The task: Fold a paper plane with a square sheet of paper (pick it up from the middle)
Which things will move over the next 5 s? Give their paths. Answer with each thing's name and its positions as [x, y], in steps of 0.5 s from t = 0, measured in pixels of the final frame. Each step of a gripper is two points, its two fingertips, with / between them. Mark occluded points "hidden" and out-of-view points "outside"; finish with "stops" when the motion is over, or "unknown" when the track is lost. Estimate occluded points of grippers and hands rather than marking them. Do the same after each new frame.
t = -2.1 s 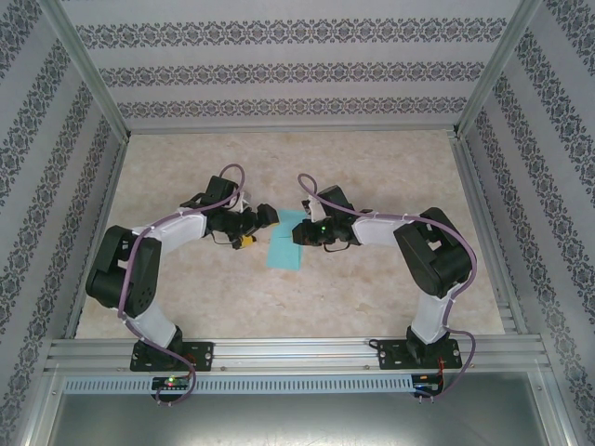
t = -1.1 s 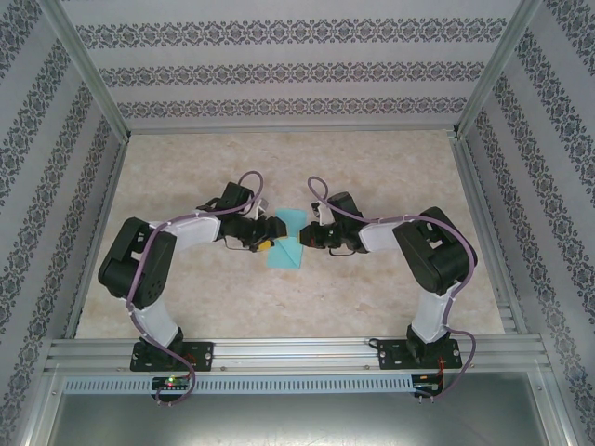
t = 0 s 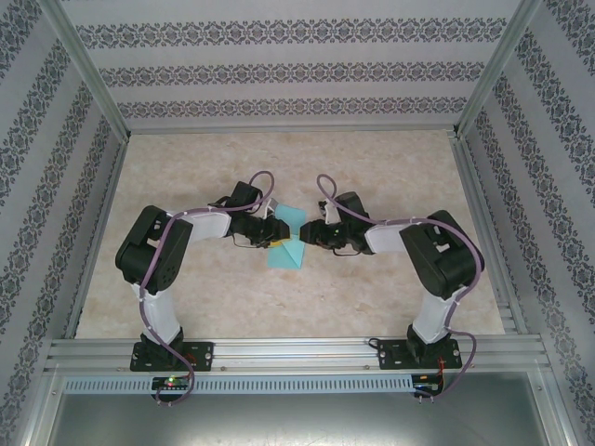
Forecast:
light blue paper sheet: [287, 238] [285, 235] [257, 218] [224, 199] [242, 209] [261, 220] [273, 228] [274, 230] [274, 230] [282, 234] [295, 239]
robot's left gripper: [286, 241]/[291, 238] [287, 241]/[288, 240] [263, 206]/[264, 206] [232, 197]/[233, 198] [257, 224]/[258, 226] [267, 231]/[275, 236] [268, 200]/[300, 204] [199, 222]/[231, 213] [190, 219]/[221, 206] [200, 219]/[230, 206] [236, 225]/[258, 215]
robot's right gripper: [299, 236]/[307, 238] [338, 199]/[354, 207] [344, 212]/[366, 220] [346, 211]/[368, 220] [348, 211]/[371, 220] [351, 212]/[374, 222] [345, 218]/[367, 226] [270, 221]/[286, 220] [247, 236]/[260, 235] [264, 251]/[277, 247] [279, 242]/[298, 242]

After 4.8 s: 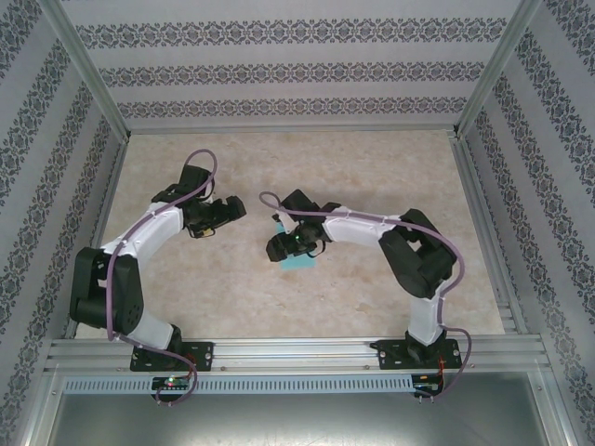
robot's left gripper: [214, 227]/[241, 214] [275, 234]/[285, 230] [288, 241]/[290, 240] [287, 241]/[288, 241] [287, 241]/[288, 241] [287, 241]/[288, 241] [287, 242]/[288, 241] [287, 242]/[288, 241] [287, 242]/[288, 242] [287, 242]/[288, 241] [285, 235]/[285, 235]
robot's right gripper: [273, 256]/[290, 251] [299, 240]/[317, 245] [303, 241]/[320, 248] [305, 247]/[319, 253] [305, 253]/[315, 257] [303, 255]/[310, 258] [304, 255]/[311, 259] [302, 254]/[309, 258] [305, 254]/[312, 259] [305, 250]/[310, 254] [311, 258]/[311, 258]

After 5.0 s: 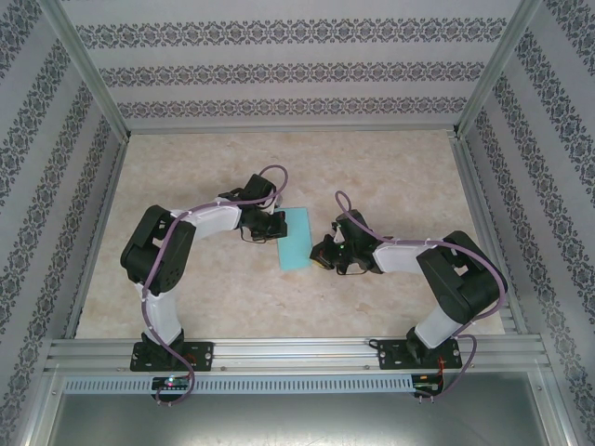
robot's right gripper: [311, 258]/[311, 258] [309, 260]/[311, 262] [296, 246]/[296, 246] [288, 245]/[288, 245] [287, 243]/[287, 243] [290, 245]/[290, 245] [290, 244]/[290, 244] [290, 245]/[290, 245] [290, 245]/[290, 245] [289, 245]/[289, 245] [284, 240]/[289, 245]

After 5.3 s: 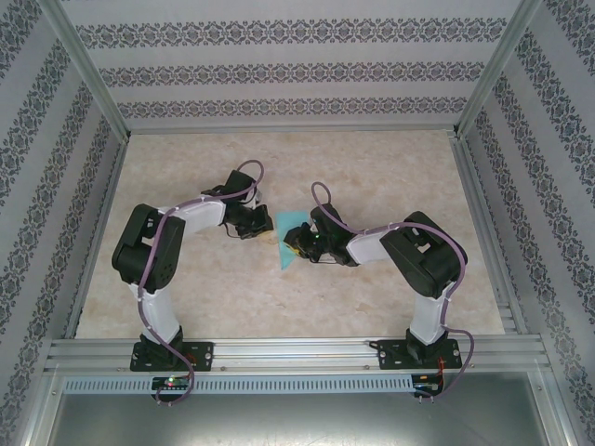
robot's left gripper: [270, 231]/[272, 230] [280, 238]/[281, 238] [283, 242]/[283, 242] [282, 246]/[283, 246] [281, 246]/[282, 246] [281, 246]/[282, 246] [281, 246]/[282, 246] [281, 245]/[281, 245] [281, 244]/[282, 244] [282, 243]/[282, 243] [283, 238]/[285, 238]
robot's right gripper: [285, 241]/[289, 245] [289, 246]/[289, 246] [289, 246]/[289, 246] [290, 246]/[290, 246] [294, 245]/[294, 245] [298, 247]/[298, 247] [310, 240]/[310, 240] [298, 241]/[298, 241] [322, 231]/[322, 231] [298, 239]/[298, 239] [299, 240]/[299, 240]

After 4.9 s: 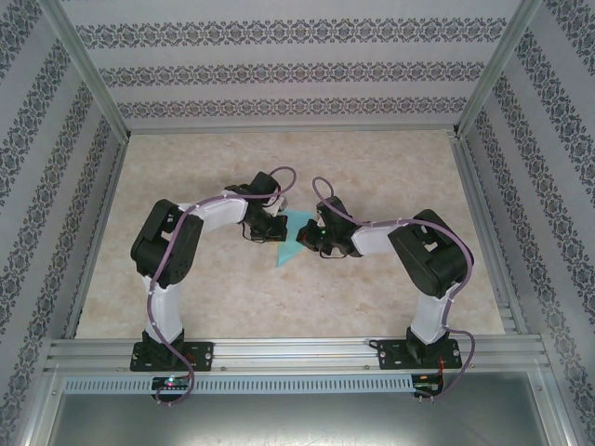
robot's left gripper: [283, 240]/[284, 240] [284, 249]/[287, 248] [287, 253]/[289, 252] [285, 254]/[287, 253] [283, 254]/[284, 254] [287, 251]/[289, 251] [284, 262]/[286, 261] [285, 258]/[286, 258] [280, 257]/[281, 257] stops

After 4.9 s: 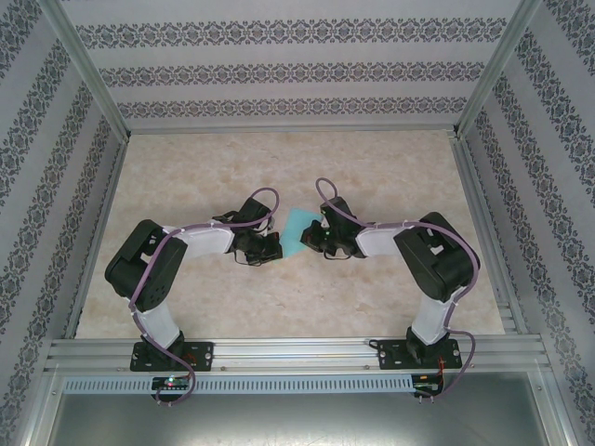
robot's right gripper: [303, 240]/[303, 240] [288, 250]/[288, 250] [310, 239]/[310, 239] [303, 238]/[303, 238] [292, 243]/[292, 243] [294, 245]/[294, 245] [294, 245]/[294, 245] [294, 245]/[294, 245] [288, 248]/[288, 248] [288, 253]/[288, 253] [311, 239]/[311, 239]

